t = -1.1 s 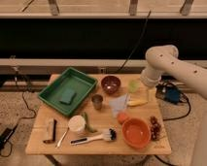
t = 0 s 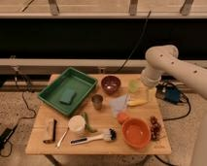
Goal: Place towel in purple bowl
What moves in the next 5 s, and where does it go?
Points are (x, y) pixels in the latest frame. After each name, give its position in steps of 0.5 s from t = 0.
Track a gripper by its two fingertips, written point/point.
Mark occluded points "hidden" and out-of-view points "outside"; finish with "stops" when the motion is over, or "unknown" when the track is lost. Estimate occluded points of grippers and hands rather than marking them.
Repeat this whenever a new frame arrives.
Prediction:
robot's right gripper: (147, 103)/(135, 86) (148, 103)/(135, 86) (147, 103)/(135, 86) (137, 102)/(125, 86) (127, 102)/(116, 88) (130, 102)/(120, 89) (130, 106)/(120, 92) (128, 108)/(119, 94) (124, 110)/(116, 95) (122, 110)/(115, 98) (121, 106)/(119, 102)

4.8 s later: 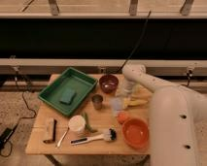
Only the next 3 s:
grey towel: (118, 105) (118, 105) (118, 103) (116, 90) (112, 82) (107, 81) (106, 83)
robot's right gripper: (121, 108)/(116, 101) (120, 104)/(120, 103) (121, 101)/(120, 100) (122, 88)/(121, 87) (117, 79)/(116, 78) (112, 83)/(108, 78) (114, 88)/(106, 73)

